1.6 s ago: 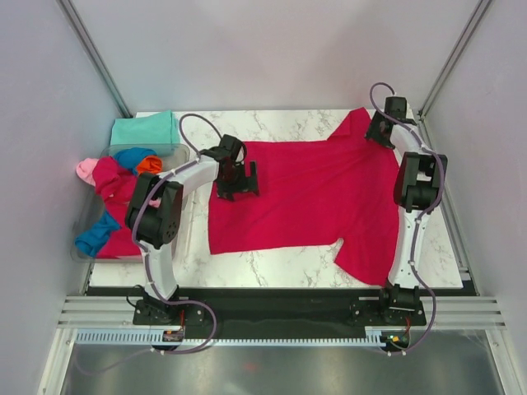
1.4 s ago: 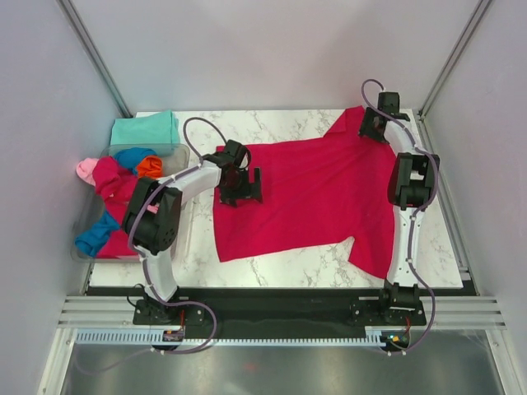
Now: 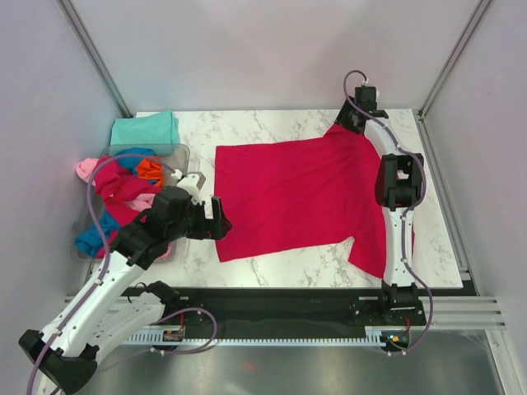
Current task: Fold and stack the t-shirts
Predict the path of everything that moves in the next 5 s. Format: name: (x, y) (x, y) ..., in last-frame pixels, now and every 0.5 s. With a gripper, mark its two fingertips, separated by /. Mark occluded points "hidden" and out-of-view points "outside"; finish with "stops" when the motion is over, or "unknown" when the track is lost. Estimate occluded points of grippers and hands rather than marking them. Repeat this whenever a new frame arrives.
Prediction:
red t-shirt: (321, 195) (321, 195) (321, 195) (321, 195) (321, 195) (321, 195) (321, 195) (321, 195) (321, 195) (317, 193) (309, 190)
robot's left gripper: (204, 222)/(230, 225) (202, 221)/(228, 223) (202, 222)/(229, 223) (202, 222)/(229, 223) (202, 221)/(228, 223) (202, 221)/(228, 223) (206, 228)/(233, 229) (203, 268)/(225, 264) (222, 254)/(223, 254) (196, 226)/(196, 226) (204, 222)/(204, 222)
robot's right gripper: (338, 122)/(349, 128) (341, 127)/(352, 133) (341, 126)/(348, 130) (339, 126)/(346, 129) (338, 125)/(345, 129) (303, 95)/(309, 98) (333, 113)/(347, 119) (370, 190)/(386, 199) (364, 208)/(379, 217) (363, 232)/(378, 240) (332, 264)/(349, 268)

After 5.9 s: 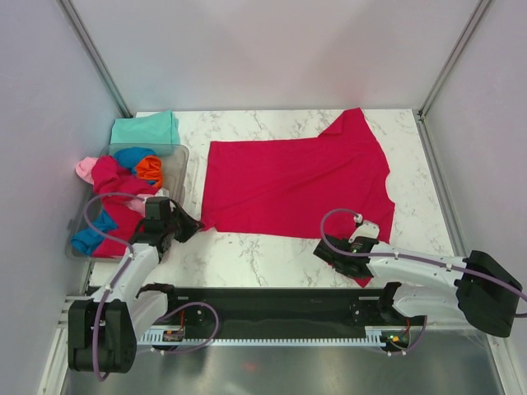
red t-shirt: (309, 190) (305, 181) (305, 174) (306, 171) (306, 170) (306, 170) (306, 170) (306, 170) (306, 171) (309, 172) (310, 183)
robot's left gripper: (202, 225)/(202, 225) (203, 215)/(203, 215) (206, 194)/(206, 194) (206, 187)/(206, 187) (199, 185)/(216, 175) (194, 209)/(212, 197) (201, 207)/(216, 193) (209, 210)/(222, 200) (212, 213)/(218, 208) (206, 197)/(206, 197) (201, 238)/(210, 231)
robot's right gripper: (345, 266)/(345, 266) (347, 237)/(347, 237) (370, 192)/(370, 192) (369, 173)/(369, 173) (363, 157)/(383, 160) (378, 198)/(396, 211) (375, 204)/(391, 218) (385, 205)/(391, 211) (391, 208)/(391, 208) (408, 209)/(408, 209) (413, 224)/(421, 241)

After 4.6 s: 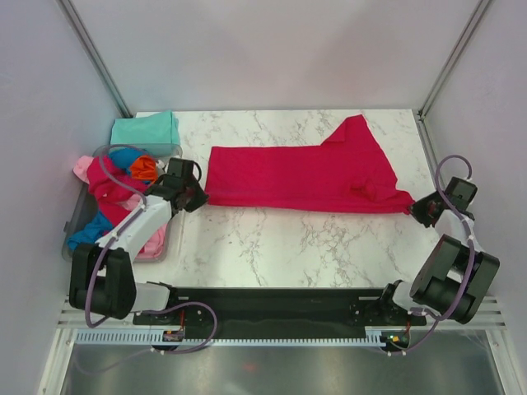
red t-shirt: (310, 173) (310, 187) (310, 196) stops
robot's left gripper: (205, 201)/(205, 201) (198, 242)/(217, 228) (199, 219)/(221, 211) (202, 221)/(225, 214) stops
robot's right gripper: (410, 209)/(410, 209) (415, 223)/(422, 241) (380, 197)/(390, 207) (364, 190)/(375, 197) (359, 186)/(369, 193) (336, 155)/(345, 160) (349, 152)/(361, 155) (350, 194)/(364, 198) (324, 182)/(338, 187) (330, 120)/(344, 124) (335, 126)/(348, 130)

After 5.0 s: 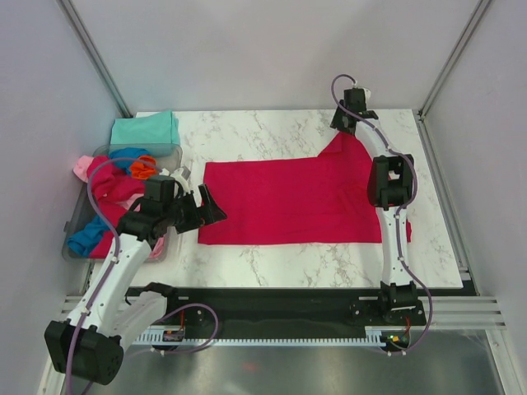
red t-shirt: (310, 196) (310, 196) (309, 196) (305, 201) (302, 204) (301, 205) (302, 207) (302, 211) (305, 214) (305, 214) (293, 204)
robot's left gripper: (202, 223)/(225, 216) (202, 223)/(224, 216) (201, 183)/(219, 176) (209, 171)/(220, 167) (205, 161)/(217, 157) (212, 164)/(214, 163) (213, 165)/(213, 165) (208, 174)/(208, 174) (195, 204)/(207, 201) (212, 203)/(225, 201) (218, 217)/(230, 215)
robot's right gripper: (336, 126)/(348, 130) (339, 131)/(339, 131) (351, 127)/(351, 127) (358, 160)/(358, 160) (358, 171)/(358, 171) (357, 175)/(357, 175) (366, 171)/(366, 171) (383, 188)/(383, 188) (366, 229)/(382, 245) (355, 211)/(368, 225) (341, 170)/(353, 182)

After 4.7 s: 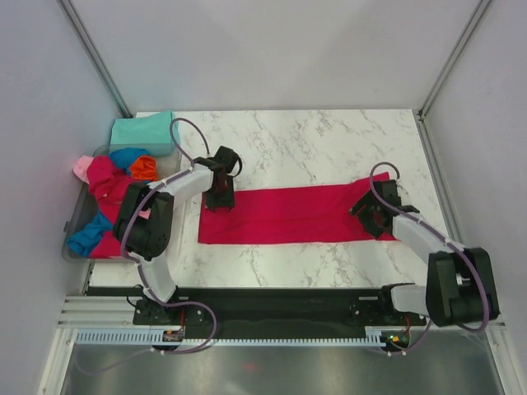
red t-shirt: (303, 213) (285, 198) (274, 196) (273, 196) (273, 196) (273, 196) (274, 196) (277, 197) (278, 184) (278, 173) (278, 169)
robot's left gripper: (216, 211)/(228, 209) (232, 232)/(243, 231) (261, 264)/(273, 263) (236, 234)/(256, 231) (216, 260)/(235, 256) (220, 269)/(238, 265) (229, 268)/(244, 265) (247, 270)/(247, 270) (246, 235)/(246, 235) (251, 188)/(251, 188) (251, 167)/(251, 167)
robot's right gripper: (350, 214)/(365, 228) (321, 140)/(331, 149) (286, 133)/(298, 141) (297, 141)/(319, 148) (299, 258)/(320, 262) (283, 276)/(296, 277) (294, 276)/(297, 276) (306, 272)/(306, 272) (310, 234)/(310, 234) (313, 183)/(313, 183) (311, 170)/(311, 170)

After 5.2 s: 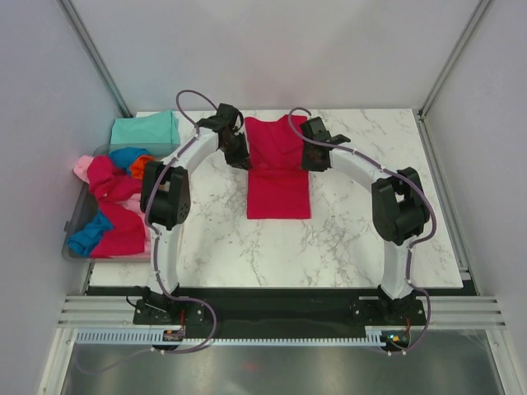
red t-shirt: (278, 168) (278, 168) (278, 168) (278, 168) (278, 168) (278, 170) (279, 187) (277, 213) (276, 209) (275, 203) (274, 201)
robot's left gripper: (249, 169)/(251, 168) (226, 141)/(245, 130) (227, 212)/(249, 205) (232, 224)/(248, 217) (242, 220)/(251, 216) (253, 219)/(253, 219) (257, 235)/(257, 235) (248, 243)/(248, 243) (245, 211)/(245, 211) (243, 181)/(243, 181) (223, 168)/(246, 161)
robot's right gripper: (306, 168)/(313, 169) (314, 139)/(335, 144) (306, 217)/(324, 222) (305, 215)/(313, 218) (306, 216)/(306, 216) (306, 216)/(306, 216) (319, 223)/(319, 223) (325, 229)/(325, 229) (317, 198)/(317, 198) (308, 170)/(308, 170) (305, 152)/(322, 157)

